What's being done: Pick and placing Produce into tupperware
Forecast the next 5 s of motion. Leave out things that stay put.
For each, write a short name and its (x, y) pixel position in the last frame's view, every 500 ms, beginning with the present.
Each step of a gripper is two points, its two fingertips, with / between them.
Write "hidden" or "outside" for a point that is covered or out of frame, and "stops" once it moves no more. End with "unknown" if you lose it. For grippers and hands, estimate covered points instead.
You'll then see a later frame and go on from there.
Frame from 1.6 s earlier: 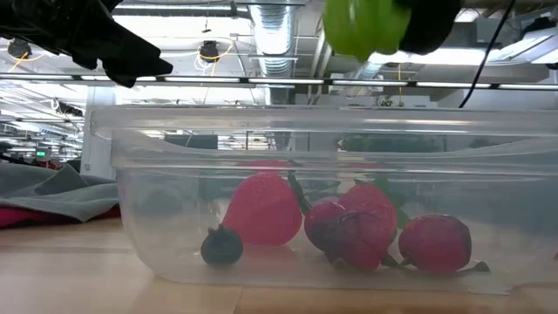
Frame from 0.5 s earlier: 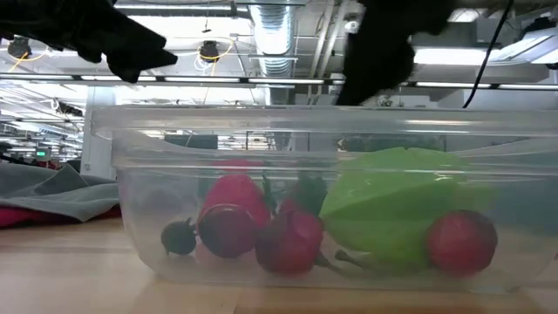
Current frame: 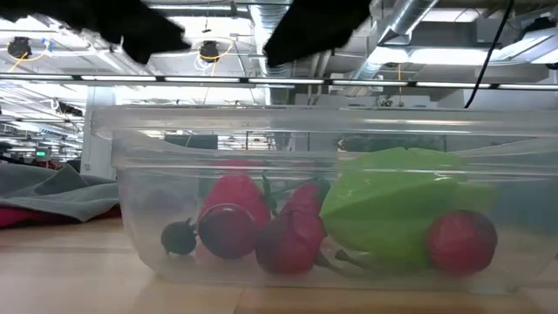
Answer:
robot's left gripper: (191, 41)/(185, 29) outside (164, 12)/outside (178, 75)/(182, 70) (189, 130)/(206, 124) (199, 155)/(222, 149) (199, 172)/(223, 168) (194, 175)/(219, 172) (193, 182)/(219, 178) (192, 194)/(218, 191) (185, 199)/(211, 195)
robot's right gripper: (270, 53)/(273, 65) outside outside outside/(456, 27) (486, 49)/(457, 78) (503, 32)/(467, 66) (522, 28)/(478, 64) (521, 22)/(477, 59) stops

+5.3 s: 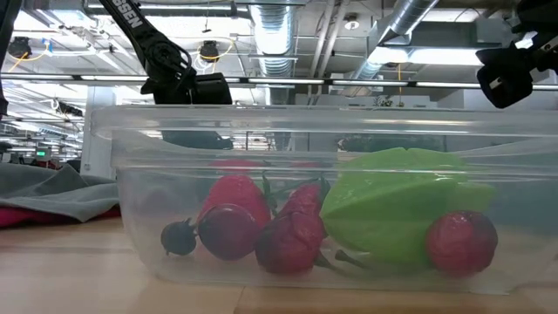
toy watermelon: hidden hidden hidden hidden hidden (262, 41) (260, 72) (258, 124) (256, 176) (255, 187) (255, 187)
clear plastic container: (336, 197) (336, 197) (336, 197) (336, 197) (336, 197) (336, 197) (333, 196) (328, 195) (324, 194) stops
dark blueberry: (179, 238) (179, 238) (179, 238) (179, 238) (179, 238) (179, 238) (175, 242) (169, 249) (163, 255) stops
red cherry: (461, 242) (461, 242) (461, 242) (461, 242) (461, 242) (461, 242) (468, 244) (480, 247) (491, 251) (498, 251) (500, 251)
red cherry: (289, 243) (289, 243) (289, 243) (289, 243) (289, 243) (289, 243) (302, 245) (324, 249) (346, 252) (350, 253) (350, 253)
purple grape: (228, 232) (228, 232) (228, 232) (228, 232) (228, 232) (228, 232) (217, 232) (199, 231) (181, 230) stops
robot's left gripper: (182, 199)/(208, 196) (183, 200)/(208, 196) (201, 193)/(225, 186) (233, 175)/(255, 160) (278, 138)/(298, 105) (281, 108)/(300, 61) (275, 106)/(297, 21) (299, 141)/(339, 18) (379, 39)/outside outside outside
robot's right gripper: (521, 22)/(477, 59) (521, 22)/(477, 58) (521, 23)/(477, 59) (522, 23)/(477, 59) (521, 23)/(477, 59) (521, 26)/(477, 62) (520, 27)/(476, 63) (519, 30)/(476, 67) (521, 6)/(474, 47) outside/(472, 18) (456, 7)/(430, 42)

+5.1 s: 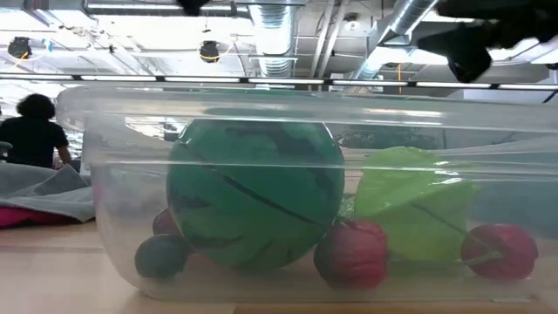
robot's left gripper: outside (204, 24)/outside (202, 24)/outside (189, 16)/outside (163, 46)/(136, 18) (161, 49)/(134, 21) (161, 50)/(134, 21) (161, 50)/(134, 21) (161, 50)/(134, 21) (161, 50)/(134, 20) (163, 58)/(139, 29)
robot's right gripper: (438, 14)/(418, 46) (377, 68)/(368, 92) (368, 139)/(357, 155) (350, 148)/(339, 163) (338, 142)/(327, 160) (333, 190)/(325, 200) (331, 202)/(323, 212) (327, 204)/(324, 209) (322, 199)/(320, 202) (308, 155)/(306, 160) (321, 89)/(317, 102)

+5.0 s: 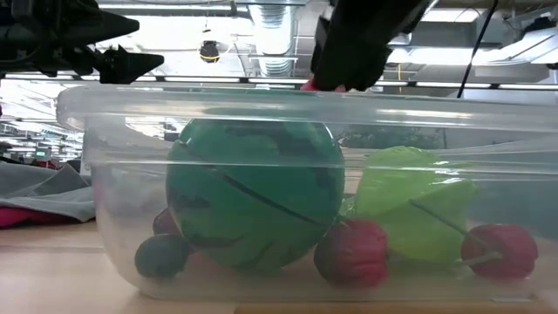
pinkish red fruit: (323, 99) (330, 145) (334, 173) stops
robot's left gripper: (163, 58)/(139, 29) (163, 61)/(139, 28) (168, 72)/(151, 39) (185, 100)/(173, 72) (226, 113)/(215, 90) (238, 170)/(228, 163) (241, 191)/(238, 189) (244, 196)/(240, 199) (248, 199)/(243, 201) stops
robot's right gripper: (321, 89)/(317, 102) (339, 70)/(329, 103) (291, 75)/(287, 103) outside outside outside outside outside outside stops

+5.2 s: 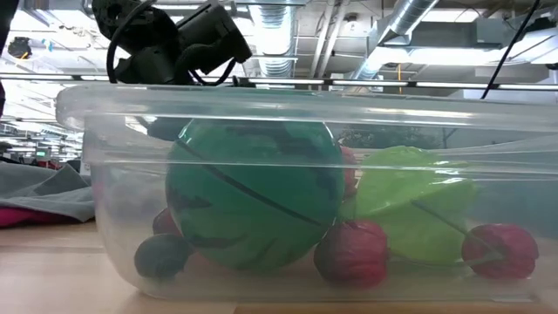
robot's left gripper: (248, 208)/(242, 210) (251, 209)/(247, 211) (256, 207)/(254, 206) (253, 209)/(252, 208) (260, 203)/(260, 203) (285, 162)/(284, 159) (264, 108)/(258, 98) (275, 106)/(255, 71) (280, 117)/(256, 74) (265, 102)/(246, 78) (203, 20)/outside
robot's right gripper: outside outside outside outside outside outside outside outside outside (328, 53)/(333, 68) (290, 73)/(310, 82)

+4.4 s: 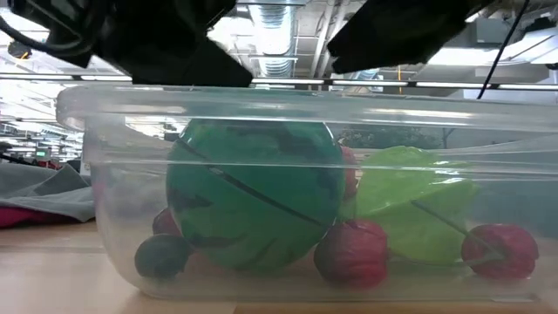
robot's left gripper: (276, 109)/(253, 83) (211, 30)/(199, 8) (186, 14)/outside (182, 39)/(174, 26) (183, 30)/(174, 15) (182, 33)/(173, 16) (181, 36)/(172, 18) (181, 37)/(172, 19) (180, 36)/(169, 18) (179, 36)/(167, 16) (179, 35)/(167, 12)
robot's right gripper: (334, 50)/(338, 66) (295, 71)/(313, 80) (286, 100)/(306, 106) (297, 145)/(315, 156) (295, 176)/(314, 185) (286, 196)/(305, 200) (292, 198)/(306, 200) (288, 196)/(295, 197) (262, 152)/(269, 156) (308, 120)/(315, 126) (345, 96)/(353, 111)

